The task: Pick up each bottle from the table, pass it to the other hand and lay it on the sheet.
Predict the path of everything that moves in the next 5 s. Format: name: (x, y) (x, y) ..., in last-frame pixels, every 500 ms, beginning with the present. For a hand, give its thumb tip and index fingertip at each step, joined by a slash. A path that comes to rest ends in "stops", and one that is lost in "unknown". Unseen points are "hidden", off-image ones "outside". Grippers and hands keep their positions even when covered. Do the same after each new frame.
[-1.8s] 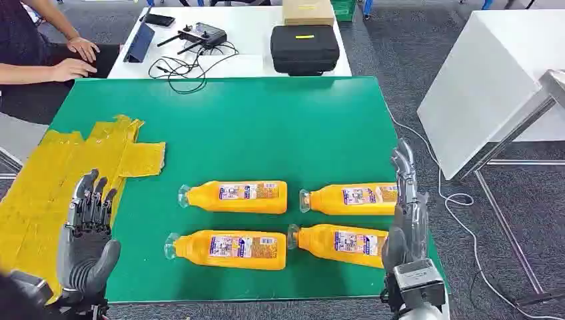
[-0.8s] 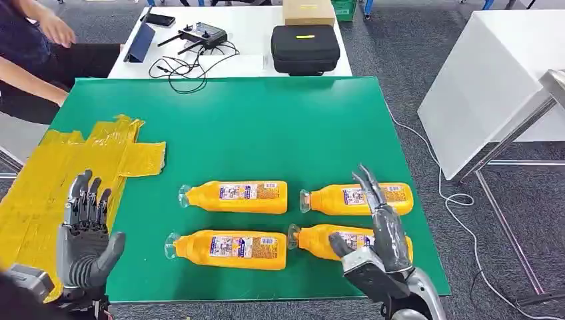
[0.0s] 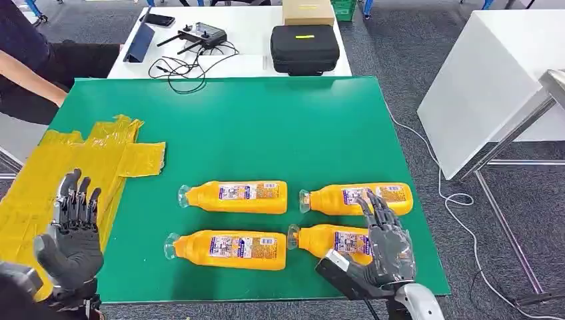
orange juice bottle: (352, 245) (352, 245) (355, 241) (356, 234) (334, 222) (312, 180) (278, 128) (201, 80) (124, 104) (79, 181) (99, 194)
left robot hand: (40, 238)/(98, 189) (22, 240)/(88, 191) (19, 235)/(86, 187) (21, 230)/(86, 183) (70, 216)/(94, 176) (112, 205)/(126, 166) (154, 192)/(166, 152) (192, 171)/(208, 134) (178, 167)/(176, 130) (135, 183)/(119, 142) (129, 194)/(122, 159)
right robot hand: (340, 255)/(359, 199) (344, 268)/(358, 224) (346, 261)/(363, 223) (350, 250)/(364, 219) (342, 246)/(347, 204) (323, 210)/(328, 160) (293, 163)/(301, 108) (230, 120)/(237, 66) (167, 140)/(169, 92) (129, 212)/(123, 159) (146, 228)/(137, 176)

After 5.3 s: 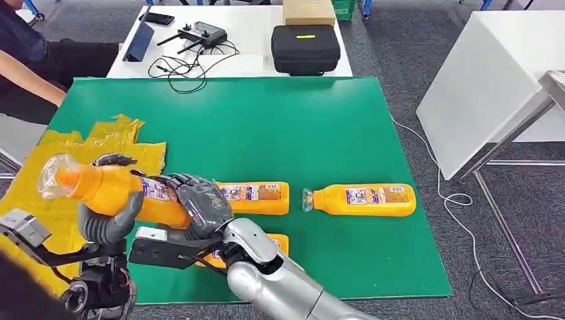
orange juice bottle: (119, 193) (99, 182) (80, 170) (60, 159) (93, 193) (113, 207) (123, 208) (122, 183) (120, 175) stops
orange juice bottle: (230, 250) (230, 250) (230, 250) (230, 250) (230, 250) (230, 250) (230, 250) (230, 250) (230, 250) (231, 246) (232, 238)
left robot hand: (139, 193)/(134, 162) (124, 186)/(114, 149) (109, 179)/(93, 136) (94, 172)/(72, 124) (128, 196)/(119, 157) (146, 208)/(140, 170) (154, 213)/(144, 169) (132, 195)/(114, 157) (74, 157)/(57, 129) (40, 130)/(20, 107) (38, 121)/(13, 94)
right robot hand: (161, 229)/(150, 179) (205, 218)/(197, 157) (248, 207)/(245, 136) (292, 196)/(292, 115) (287, 207)/(283, 122) (277, 213)/(272, 129) (263, 215)/(260, 136) (239, 229)/(240, 163) (230, 250)/(234, 195) (229, 257)/(237, 211) (233, 255)/(243, 213)

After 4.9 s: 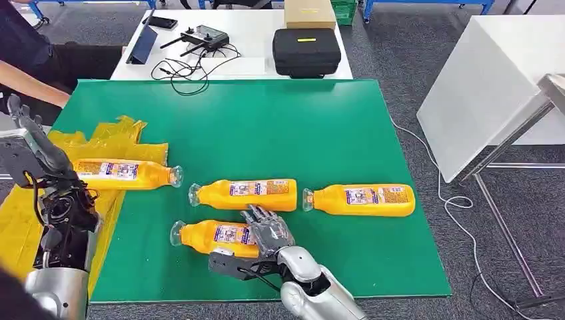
orange juice bottle: (119, 174) (120, 175) (120, 175) (115, 160) (96, 80) (69, 57) (88, 50) (95, 50) stops
orange juice bottle: (231, 240) (234, 232) (234, 232) (233, 218) (228, 150) (262, 124) (212, 98) (171, 113) (138, 139) (105, 165) (87, 159)
left robot hand: (38, 122)/(13, 96) (38, 115)/(13, 87) (40, 110)/(13, 87) (48, 115)/(34, 94) (89, 144)/(137, 133) (139, 169)/(160, 145) (175, 162)/(185, 131) (171, 166)/(179, 135) (159, 175)/(165, 144) (146, 184)/(151, 153) (126, 175)/(117, 145)
right robot hand: (232, 256)/(243, 212) (236, 251)/(242, 215) (236, 251)/(242, 214) (238, 242)/(245, 202) (251, 198)/(259, 143) (274, 174)/(290, 122) (235, 151)/(244, 100) (202, 162)/(205, 111) (174, 183)/(172, 131) (147, 204)/(139, 151) (165, 198)/(159, 146)
human hand on the left: outside outside (78, 85)/(83, 93) (81, 150)/(99, 161) (78, 80)/(98, 103) (77, 77)/(90, 89) (100, 75)/(111, 82) (100, 71)/(107, 78) (93, 66)/(95, 73) (86, 60)/(84, 69) outside
human hand on the right: outside (38, 10)/(48, 11) (53, 28)/(66, 31) (58, 56)/(75, 64) (58, 50)/(73, 59) (66, 47)/(79, 53) (60, 46)/(74, 53) (58, 46)/(73, 53) (58, 46)/(73, 53) (58, 46)/(74, 53) (73, 47)/(89, 50)

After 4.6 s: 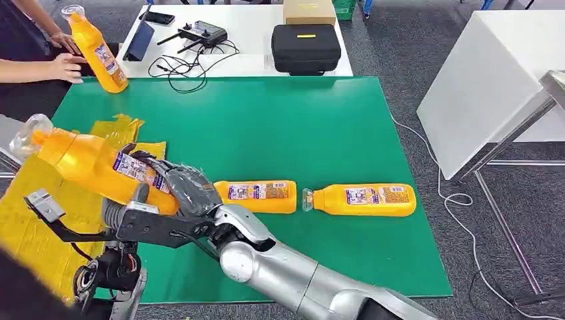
orange juice bottle: (98, 170) (85, 156) (72, 142) (83, 154) (111, 183) (137, 201) (122, 194) (112, 196) stops
left robot hand: (144, 186)/(148, 155) (121, 173)/(109, 143) (99, 160)/(70, 131) (103, 170)/(79, 138) (124, 194)/(118, 158) (148, 215)/(143, 179) (139, 206)/(123, 174) (132, 203)/(104, 171) (133, 200)/(108, 169) (110, 162)/(86, 133) (81, 131)/(61, 95)
right robot hand: (141, 208)/(132, 155) (171, 196)/(166, 144) (200, 184)/(200, 134) (212, 179)/(212, 130) (213, 179)/(210, 129) (211, 181)/(208, 133) (211, 184)/(209, 137) (212, 184)/(211, 138) (218, 191)/(219, 147) (245, 200)/(257, 165) (268, 196)/(291, 170)
human hand on the right: (58, 46)/(74, 53) (77, 47)/(93, 50) (95, 47)/(112, 46) (103, 48)/(121, 45) stops

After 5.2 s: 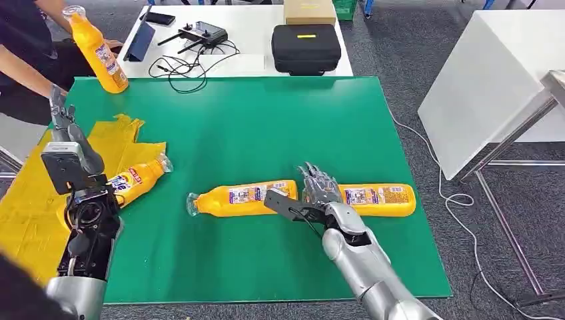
orange juice bottle: (113, 195) (113, 195) (113, 195) (113, 195) (113, 189) (115, 159) (110, 127) (93, 88) (88, 77) (85, 75) (83, 72)
orange juice bottle: (245, 199) (244, 200) (243, 200) (244, 196) (244, 197) (246, 199) (249, 193) (243, 148) (228, 126) (211, 110) (193, 94)
left robot hand: (72, 126)/(56, 86) (76, 122)/(60, 80) (78, 118)/(63, 75) (72, 114)/(59, 71) (71, 114)/(59, 71) (64, 116)/(51, 73) (60, 122)/(56, 82) (106, 125)/(123, 110) (136, 129)/(154, 114) (161, 133)/(177, 111) (186, 137)/(199, 108)
right robot hand: (273, 191)/(298, 168) (262, 184)/(286, 158) (251, 181)/(272, 152) (247, 199)/(259, 167) (245, 210)/(254, 177) (250, 214)/(259, 182) (257, 208)/(267, 179) (260, 169)/(267, 140) (247, 154)/(255, 123) (231, 145)/(241, 111) (215, 136)/(227, 100)
human hand on the left: outside outside (67, 91)/(72, 105) (62, 121)/(71, 136) (64, 188)/(80, 188) (97, 147)/(112, 150) (100, 106)/(101, 119) (83, 91)/(102, 111) outside outside outside

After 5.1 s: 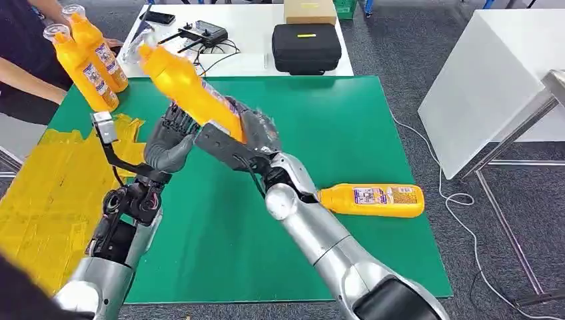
orange juice bottle: (190, 91) (165, 116) (139, 141) (140, 143) (149, 141) (119, 139) (88, 137) (93, 162) (116, 190) (132, 204) (99, 202)
left robot hand: (191, 138)/(203, 108) (178, 150)/(193, 120) (165, 162)/(184, 132) (167, 162)/(184, 144) (172, 159)/(179, 141) (142, 155)/(134, 128) (112, 151)/(89, 116) (115, 171)/(96, 139) (133, 199)/(124, 168) (148, 216)/(141, 181) (126, 210)/(105, 168)
right robot hand: (212, 134)/(224, 97) (191, 159)/(201, 122) (169, 184)/(178, 147) (169, 185)/(180, 148) (174, 189)/(184, 142) (213, 168)/(224, 123) (253, 147)/(265, 105) (275, 147)/(283, 100) (288, 155)/(294, 104) (293, 162)/(298, 110) (294, 165)/(297, 114)

